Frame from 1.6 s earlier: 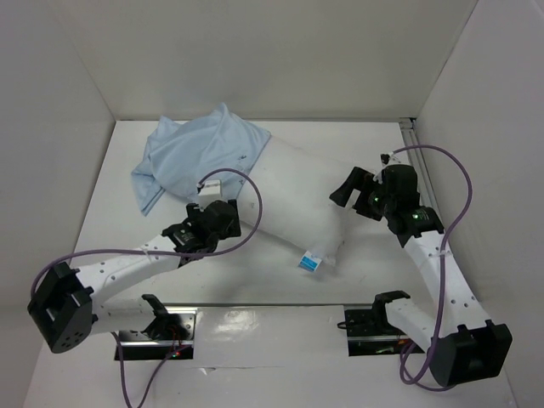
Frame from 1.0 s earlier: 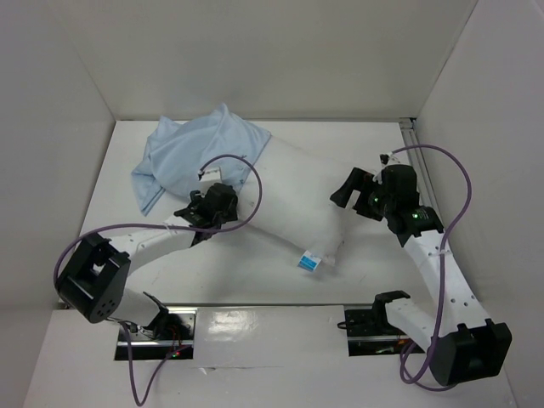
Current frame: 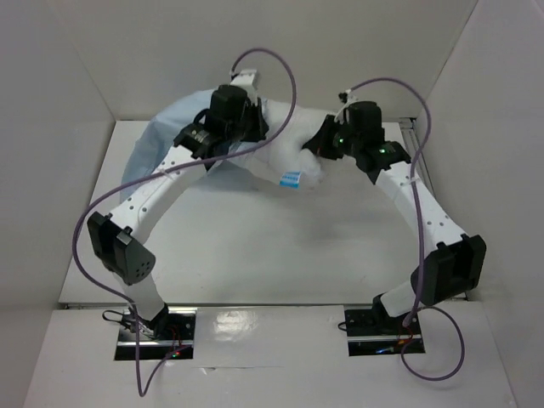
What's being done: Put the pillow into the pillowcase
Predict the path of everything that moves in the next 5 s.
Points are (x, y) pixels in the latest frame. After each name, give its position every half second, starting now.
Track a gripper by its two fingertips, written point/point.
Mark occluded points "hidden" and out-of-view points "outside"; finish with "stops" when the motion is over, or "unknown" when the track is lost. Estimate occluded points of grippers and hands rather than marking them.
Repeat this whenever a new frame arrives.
white pillow: (270, 142) (282, 168) (287, 191) (286, 197) (283, 185) (286, 184) stops
light blue pillowcase: (192, 141) (202, 158) (199, 193) (193, 206) (196, 175) (198, 163) (198, 162) (198, 162) (199, 157) stops
robot's left gripper: (269, 129)/(269, 129) (281, 153)/(281, 153) (262, 190)/(262, 190) (269, 179)/(269, 179) (258, 161)/(284, 170) (227, 164)/(248, 166) (219, 230)/(235, 230) (222, 226)/(242, 226) (225, 211)/(235, 211) (214, 206)/(222, 204) (219, 204)/(219, 204)
robot's right gripper: (303, 148)/(304, 149) (317, 189)/(318, 189) (330, 194)/(331, 194) (332, 188)/(333, 188) (323, 193)/(324, 194) (319, 199)/(342, 206) (325, 208)/(351, 215) (324, 209)/(350, 216) (322, 215)/(348, 220) (322, 218)/(347, 223) (324, 223)/(350, 227)

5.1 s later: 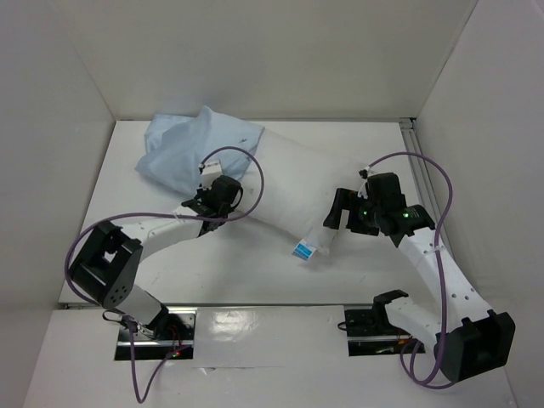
white pillow: (288, 184) (288, 184) (288, 184) (288, 184) (290, 179) (288, 171) (288, 164) (291, 168) (294, 171) (296, 171) (299, 162)
light blue pillowcase: (199, 155) (199, 155) (199, 155) (198, 155) (197, 159) (194, 161) (192, 163) (197, 161) (201, 160) (204, 155) (212, 147)
robot's left gripper: (216, 203)/(221, 201) (221, 201)/(225, 200) (225, 201)/(225, 201) (224, 205)/(224, 205) (236, 200)/(236, 200) (247, 179)/(247, 179) (247, 179)/(247, 179) (251, 160)/(251, 160) (258, 148)/(258, 148) (255, 123)/(280, 126) (237, 119)/(260, 122)
robot's right gripper: (325, 223)/(351, 228) (325, 222)/(351, 227) (325, 222)/(351, 227) (324, 223)/(350, 228) (319, 236)/(324, 238) (323, 191)/(349, 197) (338, 188)/(365, 196) (344, 173)/(344, 173) (364, 181)/(364, 181) (342, 139)/(364, 149) (363, 129)/(386, 144)

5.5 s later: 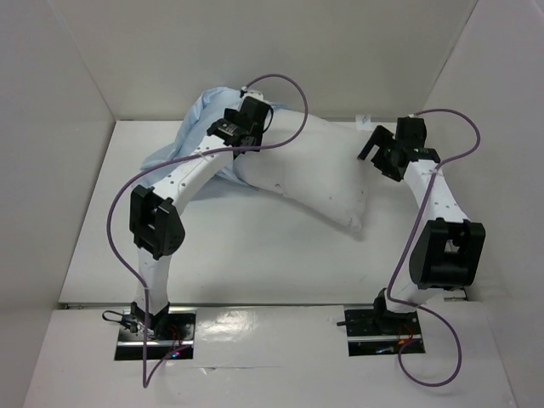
white pillow: (298, 162) (298, 162) (286, 153) (280, 183) (266, 208) (262, 212) (272, 204) (290, 189) (270, 192) (259, 179) (259, 179)
light blue pillowcase: (208, 142) (208, 142) (210, 140) (203, 180) (188, 198) (184, 201) (198, 195) (221, 184) (219, 173) (204, 161) (204, 161)
robot's left gripper: (229, 139)/(249, 142) (230, 154)/(245, 157) (256, 144)/(256, 144) (312, 168)/(312, 168) (291, 145)/(305, 149) (244, 156)/(271, 160) (255, 161)/(255, 161) (327, 165)/(327, 165) (325, 165)/(338, 169) (241, 173)/(264, 179) (215, 228)/(242, 229)
robot's right gripper: (360, 157)/(383, 172) (358, 165)/(381, 180) (343, 164)/(343, 164) (319, 164)/(319, 164) (309, 203)/(328, 210) (324, 191)/(348, 201) (316, 198)/(336, 207) (318, 179)/(318, 179) (317, 194)/(317, 194) (315, 166)/(331, 179) (323, 184)/(342, 196)

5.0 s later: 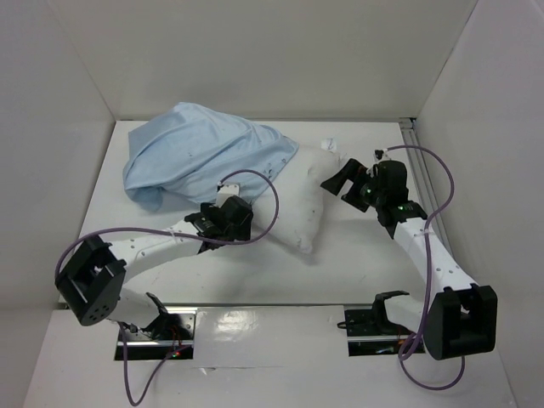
white pillow: (259, 179) (259, 179) (253, 171) (250, 164) (265, 185) (278, 182) (280, 177) (273, 172) (282, 155) (268, 182) (261, 195)
light blue pillowcase: (204, 161) (204, 161) (203, 156) (205, 163) (211, 199) (221, 189) (223, 167) (222, 163) (236, 146) (214, 175) (203, 189)
robot's left gripper: (215, 228)/(242, 229) (220, 216)/(236, 216) (235, 210)/(235, 210) (286, 172)/(286, 172) (280, 187)/(280, 187) (298, 176)/(298, 176) (265, 208)/(265, 208) (289, 158)/(289, 158) (277, 207)/(277, 207) (272, 187)/(283, 191) (278, 155)/(297, 159)
robot's right gripper: (323, 184)/(342, 196) (318, 195)/(337, 205) (290, 218)/(301, 221) (293, 176)/(293, 176) (318, 172)/(318, 172) (328, 182)/(328, 182) (317, 209)/(317, 209) (312, 183)/(312, 183) (313, 193)/(313, 193) (318, 211)/(341, 217) (336, 180)/(356, 194)

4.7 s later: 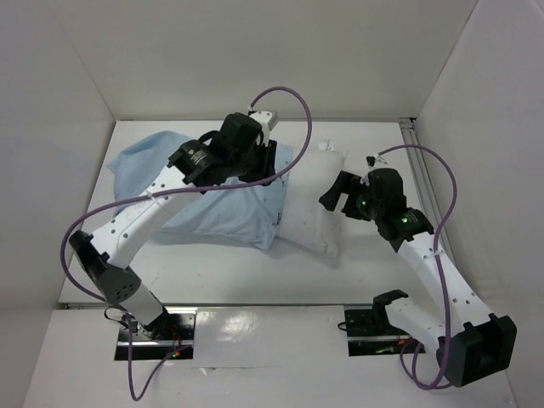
white pillow: (261, 195) (261, 195) (261, 191) (258, 187) (246, 193) (240, 196) (240, 196) (240, 196) (235, 193) (237, 180) (257, 188)
light blue pillowcase: (203, 189) (203, 189) (205, 187) (205, 185) (197, 186) (193, 187) (193, 187) (193, 187) (196, 184) (194, 175) (217, 170)
robot's left gripper: (264, 174)/(276, 177) (280, 160)/(298, 165) (286, 160)/(286, 160) (331, 141)/(331, 141) (324, 164)/(329, 164) (268, 196)/(280, 200) (230, 245)/(252, 248) (229, 249)/(248, 250) (246, 243)/(246, 243) (289, 191)/(289, 191) (295, 178)/(295, 178)
robot's right gripper: (321, 198)/(346, 206) (343, 173)/(359, 189) (325, 182)/(327, 184) (311, 160)/(311, 160) (301, 195)/(301, 195) (315, 181)/(332, 190) (322, 197)/(343, 205) (324, 207)/(346, 214) (292, 235)/(312, 236) (287, 184)/(288, 184) (316, 211)/(317, 211)

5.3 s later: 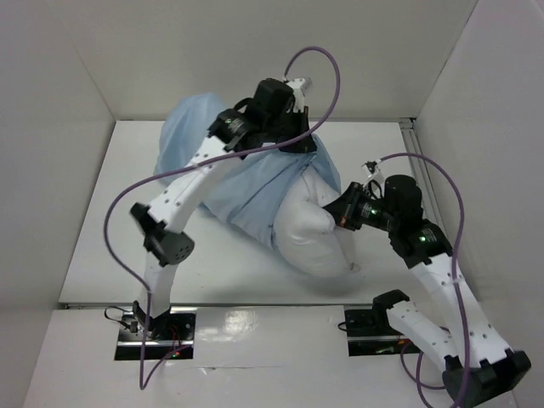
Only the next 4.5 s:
white pillow: (270, 198) (269, 185) (275, 179) (275, 178) (270, 172) (261, 163) (249, 180) (268, 176) (247, 196) (241, 205)
light blue pillowcase: (238, 169) (225, 162) (236, 155) (236, 155) (237, 157) (236, 162) (217, 178) (233, 176) (210, 205) (212, 205)
robot's left gripper: (314, 147)/(314, 147) (288, 138)/(306, 141) (270, 168)/(295, 177) (276, 180)/(285, 184) (307, 170)/(307, 170) (334, 166)/(334, 166) (318, 211)/(318, 211) (301, 228)/(301, 228) (324, 238)/(324, 238) (315, 237)/(315, 237)
robot's right gripper: (315, 213)/(315, 213) (343, 168)/(355, 189) (350, 170)/(369, 186) (324, 201)/(342, 213) (318, 185)/(318, 185) (294, 165)/(294, 165) (303, 181)/(303, 181) (321, 165)/(321, 165) (301, 171)/(301, 171) (336, 172)/(351, 185)

